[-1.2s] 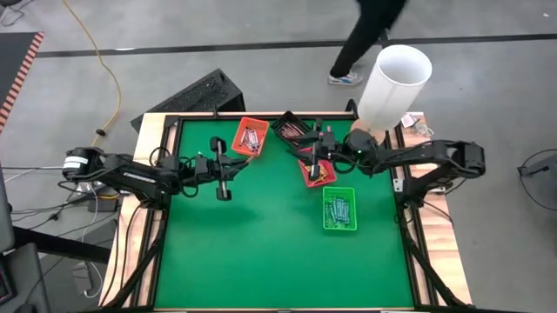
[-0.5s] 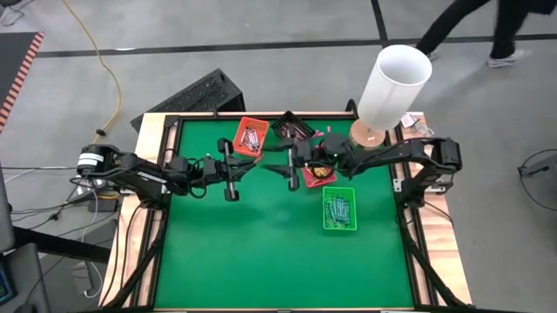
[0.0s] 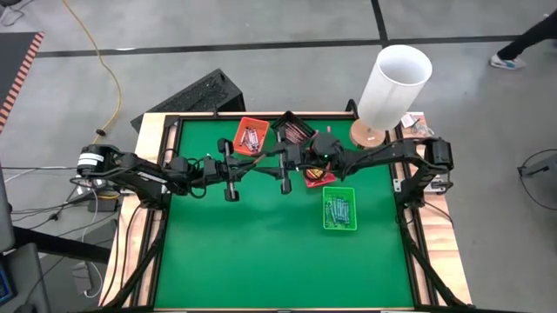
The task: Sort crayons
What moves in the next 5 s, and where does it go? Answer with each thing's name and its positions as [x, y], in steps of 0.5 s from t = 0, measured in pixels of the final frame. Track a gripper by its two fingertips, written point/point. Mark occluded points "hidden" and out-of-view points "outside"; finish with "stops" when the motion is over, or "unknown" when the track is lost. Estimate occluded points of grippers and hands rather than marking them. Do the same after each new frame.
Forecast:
peach crayon: [258, 160] [258, 158] hidden hidden hidden hidden [295, 131] stops
robot's left gripper: [255, 163]/[255, 163] [255, 161]/[255, 162] [255, 150]/[258, 157] [249, 146]/[251, 153] [242, 140]/[245, 146] [240, 138]/[243, 144] [215, 142]/[216, 148] [208, 154]/[208, 160] [214, 174]/[214, 181] [212, 190]/[209, 198] [212, 179]/[212, 187]
robot's right gripper: [253, 168]/[252, 155] [252, 157]/[252, 157] [275, 126]/[275, 126] [288, 121]/[288, 121] [291, 127]/[293, 125] [290, 123]/[295, 115] [344, 132]/[347, 120] [371, 151]/[372, 140] [360, 160]/[361, 150] [352, 172]/[351, 162] [344, 184]/[344, 175]

